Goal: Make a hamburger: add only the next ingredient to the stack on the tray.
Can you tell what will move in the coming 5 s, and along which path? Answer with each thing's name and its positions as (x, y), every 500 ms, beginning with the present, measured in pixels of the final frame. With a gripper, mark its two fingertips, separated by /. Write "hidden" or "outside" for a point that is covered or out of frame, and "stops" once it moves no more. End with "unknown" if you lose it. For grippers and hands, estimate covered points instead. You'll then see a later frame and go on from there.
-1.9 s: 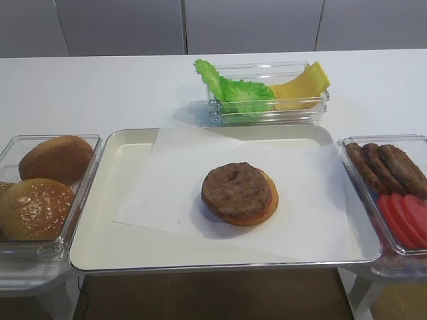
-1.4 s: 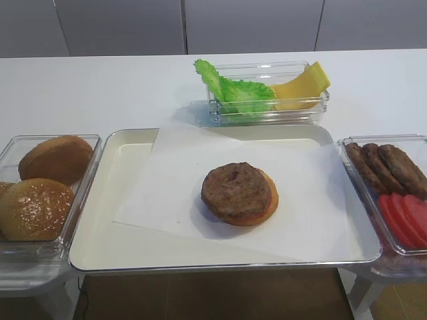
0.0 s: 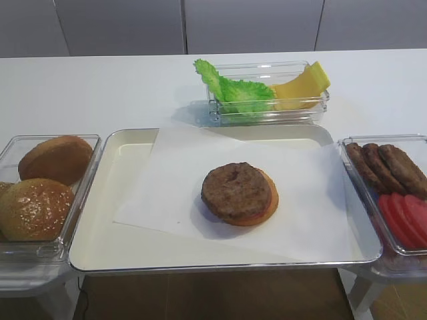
yellow cheese slice: (305, 87) (305, 87) (305, 87) (305, 87) (305, 87) (305, 87) (305, 87) (307, 84) (317, 69) (332, 40) (289, 84)
robot's right gripper: outside outside (372, 54)/(405, 59) (326, 68)/(353, 71) (323, 76)/(342, 81) (322, 80)/(335, 83) (325, 84)/(328, 85) (326, 81)/(328, 82) (331, 59)/(333, 59) (347, 20)/(349, 20) (325, 81)/(327, 81)

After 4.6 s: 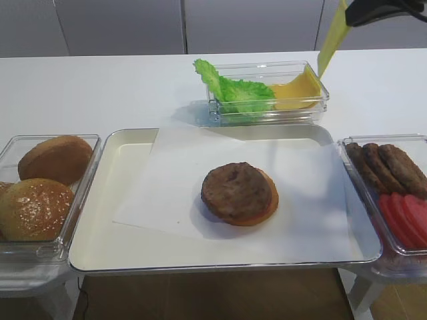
yellow cheese slice: (333, 37) (277, 96) (233, 143) (220, 169) (230, 178) (234, 180) (238, 183) (241, 185) stops
robot's right gripper: (351, 19)/(353, 19) (306, 101)/(308, 101) (232, 127)/(234, 128) (230, 154)/(232, 153) (253, 164)/(255, 163) (263, 171)/(265, 171) (262, 173)/(269, 171) (268, 180)/(300, 171) (324, 153)/(354, 146) (419, 115)/outside outside

